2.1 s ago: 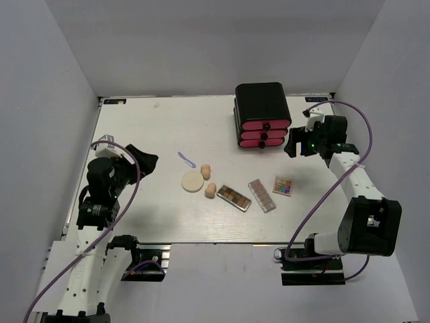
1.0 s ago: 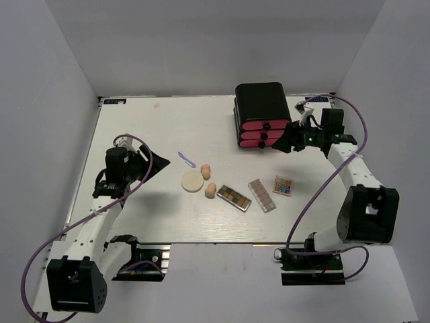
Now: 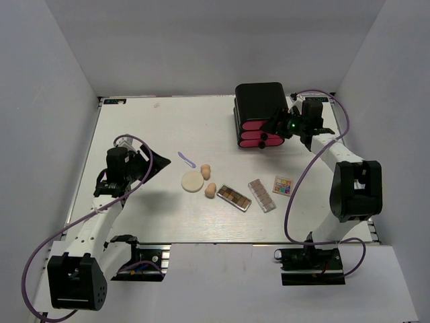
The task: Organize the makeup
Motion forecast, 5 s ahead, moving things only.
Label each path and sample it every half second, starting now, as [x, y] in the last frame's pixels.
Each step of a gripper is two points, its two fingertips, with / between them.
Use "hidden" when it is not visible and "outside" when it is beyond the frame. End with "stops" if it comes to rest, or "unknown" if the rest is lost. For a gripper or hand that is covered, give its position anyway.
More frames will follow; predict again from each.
lavender eyebrow razor: [187, 159] [187, 159] [187, 159] [187, 159] [187, 159] [187, 159] [187, 159] [187, 160] [191, 156] [222, 121] [258, 105]
pink drawer with black knob: [263, 110] [263, 110] [265, 117] [266, 123] [266, 125] stops
robot's left gripper: [159, 169]/[169, 161] [160, 171]/[170, 162] [165, 172]/[175, 163] [175, 169]/[186, 160] [179, 162]/[191, 153] [182, 159]/[193, 153] [181, 158]/[188, 154] [182, 158]/[184, 157] [186, 155]/[187, 155] [223, 114]/[223, 113] [259, 102]/[260, 102]
robot's right gripper: [260, 128]/[270, 131] [261, 128]/[266, 129] [262, 137]/[267, 139] [263, 146]/[268, 147] [261, 146]/[271, 149] [260, 151]/[273, 153] [262, 159]/[275, 159] [262, 161]/[276, 161] [263, 163]/[277, 162] [264, 165]/[278, 163] [266, 165]/[280, 164]

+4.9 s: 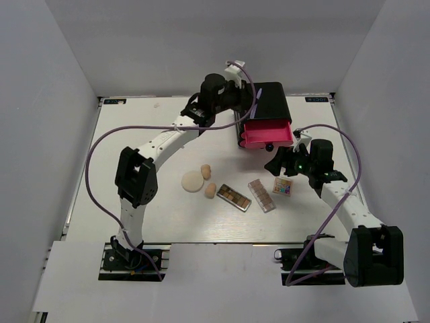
lavender eyebrow razor: [256, 104] [266, 120] [268, 137] [268, 141] [267, 141] hidden hidden hidden hidden hidden hidden
pink drawer with black knob: [267, 128] [267, 128] [267, 128] [267, 128] [266, 126] [266, 122] [264, 114] [263, 109] stops
robot's left gripper: [256, 100]/[257, 100] [265, 113]/[266, 114] [262, 115]/[267, 118] [238, 116]/[241, 117] [199, 148]/[203, 148] [195, 148]/[199, 148] [196, 149]/[200, 149] [196, 150]/[201, 149] [195, 152]/[202, 151] stops
robot's right gripper: [265, 166]/[280, 164] [266, 167]/[281, 166] [266, 166]/[282, 164] [264, 163]/[278, 162] [262, 151]/[271, 152] [263, 141]/[270, 141] [261, 132]/[268, 133] [259, 127]/[265, 128] [259, 135]/[268, 136] stops

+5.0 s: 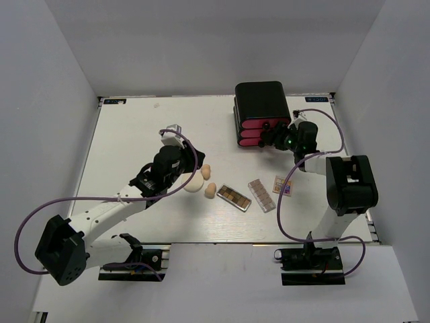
beige makeup sponge: [206, 172] [206, 172] [206, 172] [206, 172] [206, 172] [205, 172] [216, 159] [247, 133] [260, 135] stops
pink drawer with black knob: [262, 119] [261, 118] [262, 128] [263, 137] stops
robot's left gripper: [196, 155]/[203, 154] [197, 155]/[205, 154] [201, 159]/[212, 157] [205, 156]/[219, 155] [203, 164]/[216, 164] [201, 169]/[207, 169] [214, 159]/[216, 159] [247, 127]/[250, 128] [255, 130]/[263, 132] [254, 130]/[263, 133] [216, 138]/[226, 139]
robot's right gripper: [261, 135]/[270, 138] [260, 134]/[264, 135] [262, 147]/[267, 149] [262, 152]/[269, 154] [261, 154]/[271, 157] [262, 157]/[273, 161] [264, 161]/[275, 164] [267, 162]/[278, 165] [268, 162]/[280, 165] [266, 163]/[278, 166] [260, 168]/[270, 166]

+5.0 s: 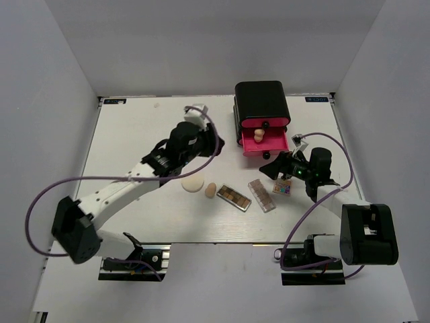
beige makeup sponge: [259, 135] [259, 135] [259, 135] [259, 135] [260, 136] [261, 145] [264, 147] [276, 152] [279, 153] stops
pink drawer with black knob: [263, 137] [263, 137] [263, 137] [263, 137] [263, 140] [264, 146] stops
robot's left gripper: [212, 141]/[223, 141] [183, 175]/[199, 171] [177, 182]/[192, 177] [177, 183]/[193, 178] [177, 186]/[194, 180] [176, 186]/[195, 181] [179, 180]/[197, 176] [181, 178]/[199, 174] [180, 180]/[198, 176] [181, 179]/[188, 178] [184, 181]/[187, 180]
robot's right gripper: [260, 168]/[270, 166] [261, 155]/[271, 157] [262, 153]/[271, 157] [264, 156]/[268, 158] [263, 163]/[267, 164] [264, 170]/[267, 171] [264, 172]/[268, 173] [260, 174]/[271, 178] stops

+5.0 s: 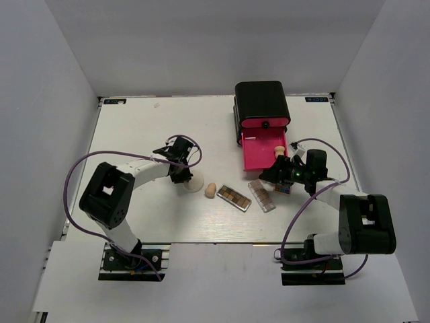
beige makeup sponge: [210, 190] [210, 190] [210, 190] [210, 190] [210, 190] [210, 190] [210, 190] [210, 190] [210, 189] [208, 184] [228, 157]
round cream powder puff: [193, 181] [207, 159] [237, 137] [258, 142] [259, 146] [259, 147] [259, 147] [259, 147] [259, 147] [259, 147] hidden
robot's left gripper: [184, 181]/[187, 180] [200, 154]/[200, 154] [232, 131]/[232, 131] [253, 136]/[253, 136] [252, 139]/[257, 139] [251, 139]/[257, 140] [206, 156]/[217, 155] [173, 176]/[184, 170] [163, 190]/[174, 183] [163, 191]/[174, 184] [169, 187]/[180, 180]
robot's right gripper: [260, 176]/[270, 178] [259, 175]/[270, 175] [268, 171]/[281, 172] [280, 171]/[290, 174] [279, 170]/[292, 174] [274, 168]/[281, 165] [254, 185]/[250, 168] [224, 197]/[215, 178] [210, 196]/[203, 183] [206, 189]/[206, 188] [227, 154]/[227, 153]

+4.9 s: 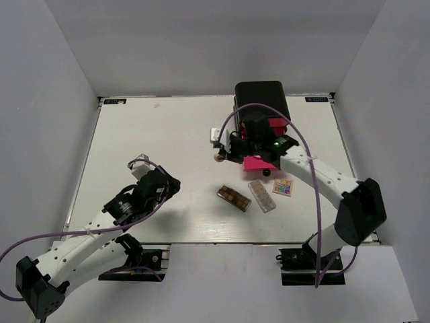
beige makeup sponge: hidden hidden hidden [279, 153] [279, 153] [279, 153] [279, 153] [279, 152] [279, 149] [280, 143] [272, 133]
beige makeup sponge: [221, 156] [260, 159] [264, 163] [265, 164] [265, 164] [265, 164] [265, 164] [265, 163] [264, 157] [263, 146] [263, 141]
round cream powder puff: hidden [259, 147] [259, 147] [259, 147] [259, 147] [259, 147] [259, 147] [259, 146] [259, 141] [257, 132] [257, 127]
black makeup organizer with pink drawers: [262, 113] [262, 113] [262, 113] [262, 113] [262, 113] [262, 113] [262, 113] [262, 113] [261, 110] [260, 107] [259, 104]
pink drawer with black knob: [263, 108] [263, 108] [263, 108] [263, 108] [263, 108] [263, 108] [263, 108] [263, 108] [262, 104] [261, 101] [261, 98]
pink drawer with black knob: [265, 149] [265, 149] [265, 149] [265, 149] [265, 149] [265, 149] [265, 149] [265, 148] [264, 144] [263, 135] [262, 131]
robot's left gripper: [168, 188]/[178, 181] [174, 184]/[185, 178] [177, 183]/[187, 178] [178, 183]/[188, 177] [178, 184]/[188, 179] [177, 184]/[187, 179] [177, 186]/[187, 180] [179, 185]/[190, 180] stops
robot's right gripper: [217, 157]/[217, 156] [256, 158]/[256, 157] [256, 164]/[264, 157] [264, 159]/[279, 150] [269, 174]/[271, 173] [266, 183]/[272, 184] [264, 178]/[271, 181] [266, 171]/[270, 173] [267, 164]/[270, 165] [267, 150]/[270, 151] [263, 138]/[269, 138]

